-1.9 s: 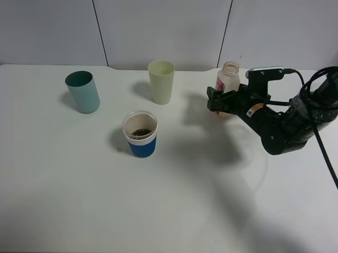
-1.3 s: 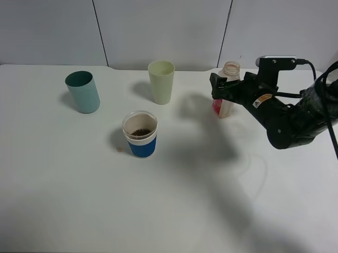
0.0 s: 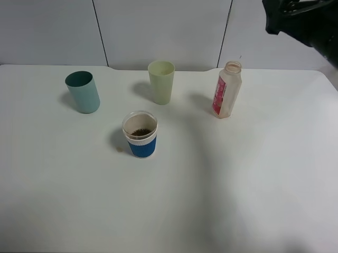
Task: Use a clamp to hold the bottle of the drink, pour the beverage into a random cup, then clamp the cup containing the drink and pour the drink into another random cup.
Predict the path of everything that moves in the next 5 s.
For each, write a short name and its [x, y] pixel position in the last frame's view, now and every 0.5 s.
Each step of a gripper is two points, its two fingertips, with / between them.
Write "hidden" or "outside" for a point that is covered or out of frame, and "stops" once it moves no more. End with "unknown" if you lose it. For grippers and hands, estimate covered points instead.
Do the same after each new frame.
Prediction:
right gripper: [267, 29]/[283, 11] [270, 37]/[288, 23] [273, 45]/[294, 35] [301, 76]/[321, 69] outside outside outside outside outside outside outside

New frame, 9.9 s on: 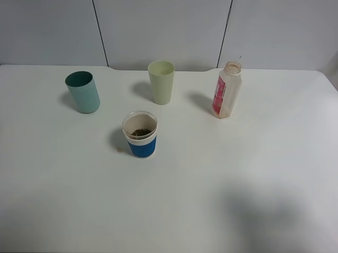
left gripper: outside outside outside outside [81, 106]/[43, 96] [85, 132]/[50, 117] [100, 156]/[70, 133] [108, 163]/[82, 134] [107, 156]/[78, 129] [108, 166]/[79, 141] [113, 166]/[87, 141]

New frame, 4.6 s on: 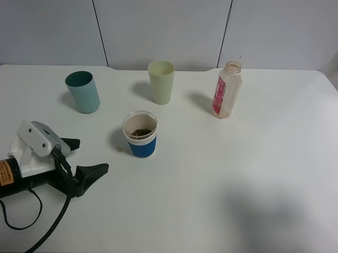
white cup with blue sleeve: [140, 134] [140, 134] [140, 134] [140, 134] [140, 134] [140, 134] [140, 134] [141, 134] [143, 132] [143, 128] [134, 114]
left gripper: [108, 168]/[79, 143] [114, 164]/[88, 139] [119, 156]/[94, 131] [127, 154]/[102, 129] [140, 152]/[116, 128] [154, 150]/[130, 127] [159, 149]/[135, 126] [161, 146]/[138, 124] [163, 142]/[142, 122] [160, 137]/[142, 119] [153, 122]/[133, 107]

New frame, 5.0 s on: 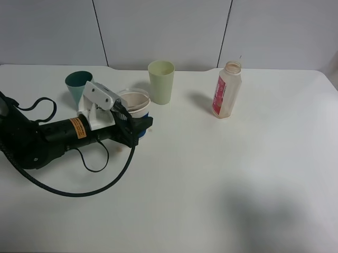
white cup with blue sleeve: [133, 113] [99, 109] [60, 105] [31, 103] [24, 75] [26, 67] [26, 65] [31, 64] [33, 63] [35, 62] [41, 60]
left gripper: [152, 121]/[132, 106] [120, 115]/[96, 103] [83, 108]/[57, 100] [53, 106]/[28, 98] [48, 79]/[23, 71] [50, 72]/[26, 63] [49, 71]/[28, 60] [53, 73]/[35, 58] [53, 74]/[38, 58] [53, 74]/[40, 56] [58, 72]/[44, 54]

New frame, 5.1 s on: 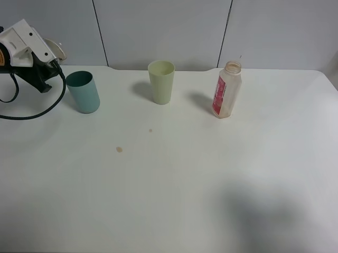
left gripper: [59, 72]/[45, 54] [60, 74]/[48, 52] [59, 75]/[49, 52] [58, 76]/[50, 52] [56, 75]/[48, 50] [53, 75]/[47, 49] [53, 76]/[48, 50] [53, 77]/[49, 50] [51, 79]/[49, 51] [51, 78]/[49, 50] [52, 74]/[50, 46]

